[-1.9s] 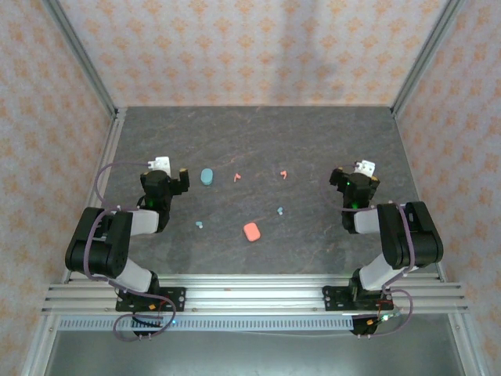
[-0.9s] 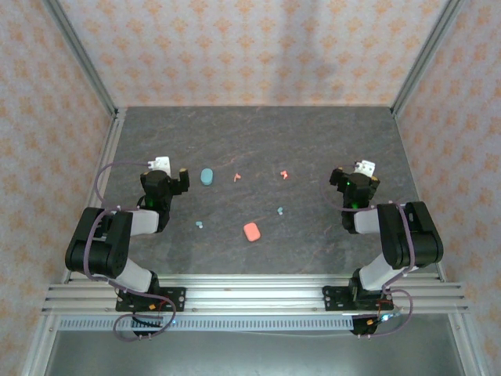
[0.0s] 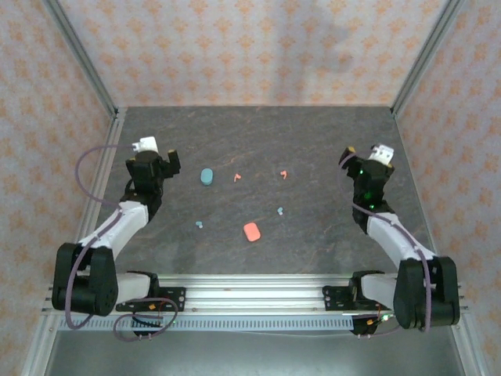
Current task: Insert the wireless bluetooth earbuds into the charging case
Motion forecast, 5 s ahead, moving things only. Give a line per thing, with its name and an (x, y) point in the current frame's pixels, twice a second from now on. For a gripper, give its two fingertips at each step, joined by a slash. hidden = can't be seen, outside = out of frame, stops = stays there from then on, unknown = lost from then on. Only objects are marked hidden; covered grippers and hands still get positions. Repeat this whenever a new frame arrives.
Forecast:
pink charging case: (251, 232) (251, 232) (251, 232) (252, 221) (253, 208) (256, 185) (255, 169) (256, 164) (253, 156) (249, 157) (253, 167)
robot's left gripper: (140, 158)/(169, 153) (143, 187)/(171, 179) (157, 212)/(180, 204) (161, 211)/(183, 204) (181, 198)/(202, 196) (229, 179)/(248, 185) (248, 168)/(263, 174) (257, 165)/(260, 166) (253, 157)/(256, 159) (248, 157)/(250, 159) (252, 168)/(253, 170)
robot's right gripper: (353, 151)/(380, 162) (277, 183)/(301, 183) (241, 226)/(263, 222) (244, 233)/(260, 230) (249, 220)/(259, 221) (254, 174)/(261, 180) (254, 163)/(259, 171) (254, 158)/(258, 167) (278, 141)/(287, 153) (273, 151)/(280, 151) (259, 162)/(263, 159)

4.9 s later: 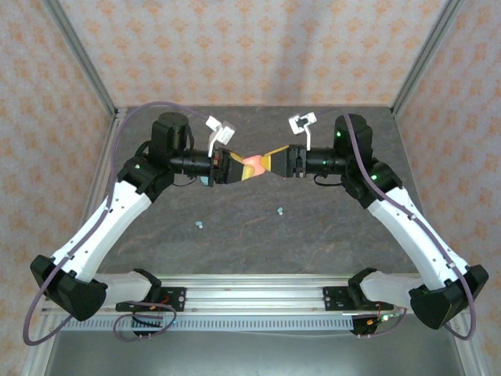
pink charging case: (253, 166) (252, 168) (251, 165) (252, 154) (255, 146) (254, 148) (254, 149) (252, 151) (248, 161) (246, 167) (243, 171)
robot's left gripper: (252, 168)/(253, 170) (252, 170)/(253, 172) (250, 166)/(251, 170) (230, 149)/(239, 154) (250, 154)/(254, 158) (249, 149)/(254, 153) (251, 151)/(252, 152) (249, 153)/(249, 153) (244, 163)/(245, 164) (238, 173)/(239, 174) (239, 172)/(240, 173)
robot's right gripper: (261, 161)/(265, 158) (254, 163)/(256, 161) (253, 159)/(254, 158) (262, 146)/(264, 145) (262, 141)/(263, 140) (261, 143)/(262, 142) (259, 144)/(260, 143) (259, 145)/(260, 144) (255, 155)/(257, 154) (256, 158)/(262, 158) (251, 166)/(257, 163)

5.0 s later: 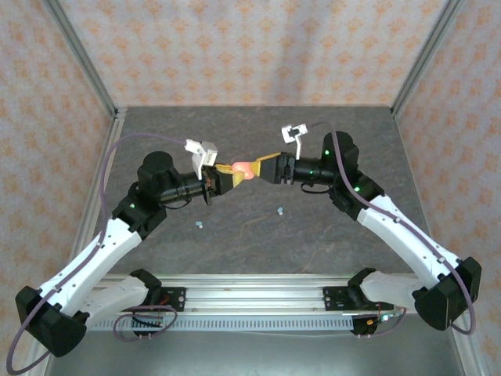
pink charging case: (243, 171) (242, 171) (240, 172) (236, 172) (232, 174) (230, 178) stops
robot's left gripper: (239, 172)/(240, 173) (239, 174)/(240, 175) (236, 176)/(237, 178) (233, 175)/(234, 176) (228, 179)/(229, 180) stops
robot's right gripper: (251, 166)/(257, 162) (240, 164)/(248, 159) (240, 160)/(250, 157) (247, 159)/(258, 156) (270, 146)/(285, 149) (278, 167)/(292, 169) (279, 170)/(290, 171) (279, 172)/(288, 173) (281, 173)/(288, 174) (281, 175)/(286, 175) (278, 178)/(283, 178)

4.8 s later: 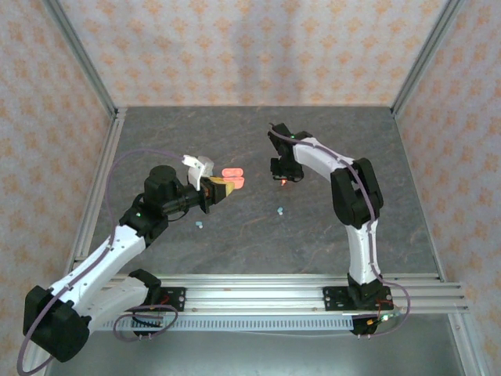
pink charging case: (233, 179) (232, 179) (233, 179) (233, 172) stops
pink earbud: (283, 181) hidden hidden hidden hidden (237, 167) hidden hidden hidden (236, 172) (235, 173)
robot's left gripper: (229, 183)/(231, 184) (228, 183)/(229, 183) (230, 184)/(232, 185) (231, 176)/(232, 177) stops
robot's right gripper: (280, 179)/(285, 179) (274, 169)/(279, 169) (271, 154)/(276, 153) (257, 152)/(261, 150) (248, 154)/(252, 152) (239, 163)/(243, 160) (238, 160)/(242, 157) (237, 158)/(242, 154) (236, 160)/(241, 156) (237, 166)/(242, 162) (236, 169)/(243, 163)

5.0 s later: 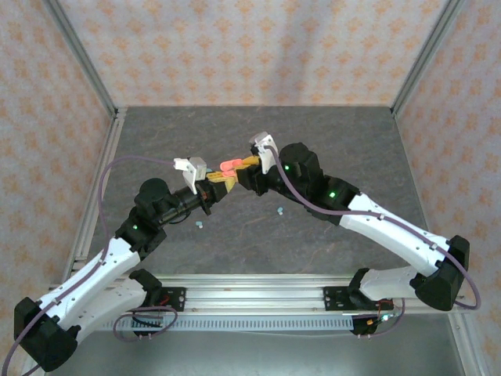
pink charging case: (233, 171) (232, 170) (232, 170) (231, 169) (229, 170) (222, 173) (218, 182) (217, 185) (216, 186) stops
pink earbud: (235, 173) (235, 172) hidden (236, 170) (235, 170) (227, 173) (224, 182) (223, 185) (222, 186) stops
pink earbud: hidden hidden hidden hidden hidden (236, 177) (236, 177) (236, 177) (238, 178) (242, 180) (247, 182)
robot's left gripper: (230, 176)/(231, 177) (229, 175)/(231, 177) (229, 175)/(231, 177) (229, 174)/(230, 175) (228, 175)/(229, 177) (217, 179)/(219, 180) (216, 187)/(217, 188) (215, 191)/(216, 192) (214, 191)/(215, 192) (210, 192)/(212, 193) (210, 194)/(211, 195)
robot's right gripper: (236, 169)/(243, 163) (234, 170)/(245, 162) (232, 158)/(245, 149) (236, 156)/(242, 153) (237, 162)/(240, 161) (262, 135)/(267, 136) (246, 160)/(255, 164) (231, 164)/(243, 167) (234, 175)/(245, 176) (238, 177)/(246, 177) (258, 199)/(266, 198)

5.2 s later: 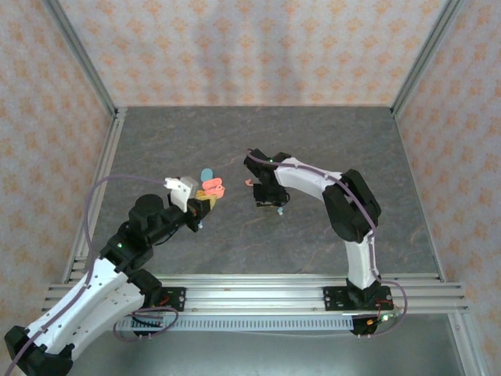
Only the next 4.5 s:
robot's right gripper: (263, 205)/(271, 205) (241, 175)/(251, 174) (240, 178)/(250, 175) (242, 184)/(252, 180) (244, 184)/(251, 182) (243, 185)/(252, 182) (243, 184)/(252, 182) (246, 183)/(251, 182) (249, 184)/(253, 183) (252, 160)/(255, 160)

